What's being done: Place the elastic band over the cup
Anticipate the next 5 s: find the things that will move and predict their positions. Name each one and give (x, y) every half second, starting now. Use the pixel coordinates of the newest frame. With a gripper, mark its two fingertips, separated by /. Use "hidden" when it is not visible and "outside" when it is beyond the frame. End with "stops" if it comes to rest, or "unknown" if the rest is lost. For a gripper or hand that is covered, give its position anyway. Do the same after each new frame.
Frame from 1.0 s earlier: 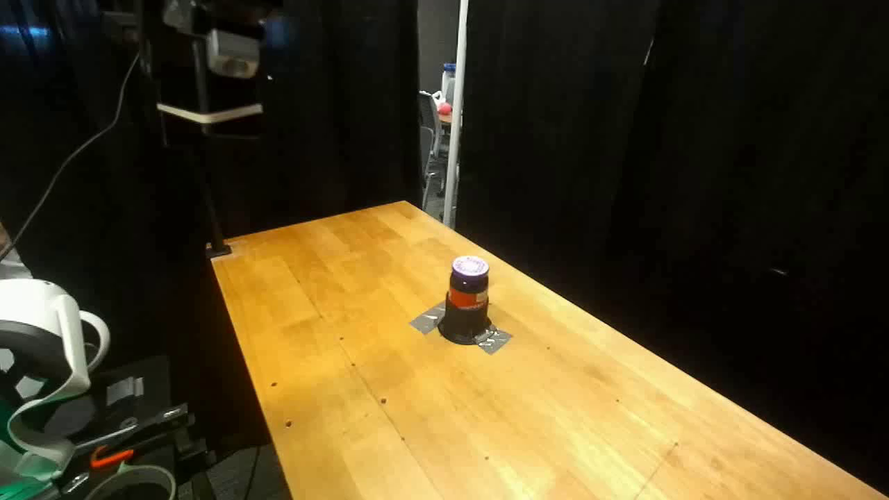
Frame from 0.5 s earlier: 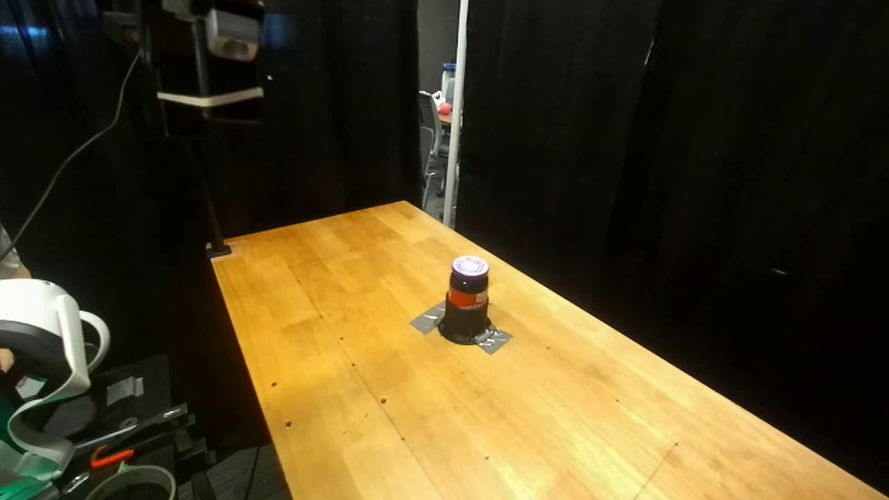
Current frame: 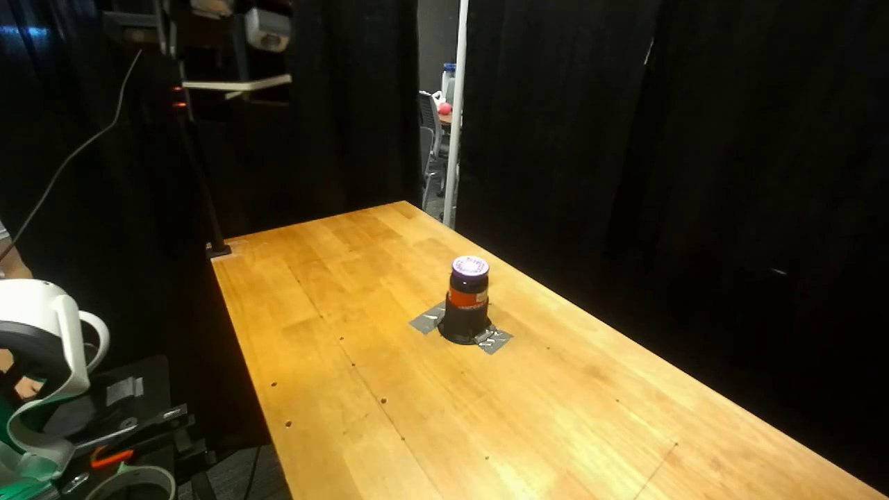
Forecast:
beige elastic band: (239, 86) (348, 116) (419, 159) (445, 206) (465, 241) (478, 260) (477, 267) (472, 271) (458, 283) (446, 299) (447, 308)
gripper: (272, 105)/(217, 124) (400, 110)/(351, 125) (450, 167)/(412, 169) (466, 215)/(433, 208) (483, 255)/(453, 243) (499, 272)/(470, 258) (498, 285)/(472, 268) (485, 282)/(459, 262) (462, 300)/(436, 276) (449, 312)/(424, 286) (449, 320)/(423, 296)

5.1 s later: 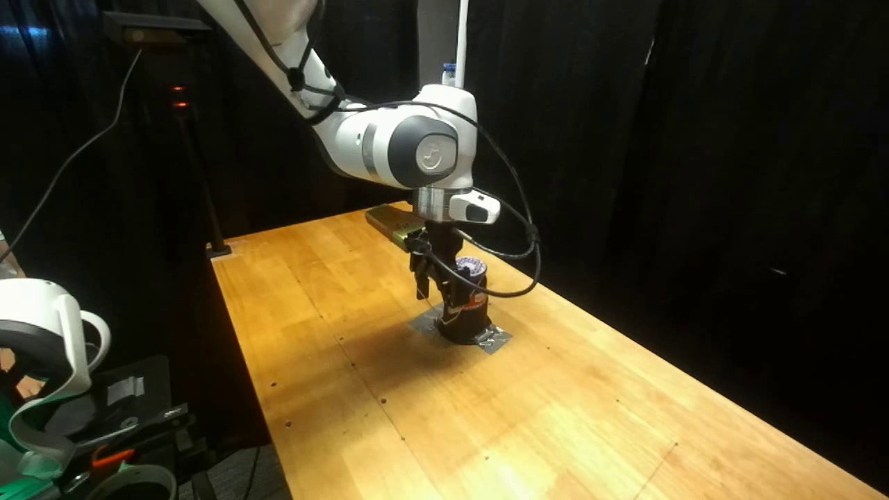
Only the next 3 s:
beige elastic band: (447, 310) (451, 301) (454, 293) (456, 286) (464, 280) stops
gripper: (448, 322)/(423, 298) (445, 323)/(421, 302) (435, 292)/(425, 283) (429, 283)/(429, 282) (448, 273)/(448, 273) (447, 271)/(442, 267) (446, 272)/(424, 254)

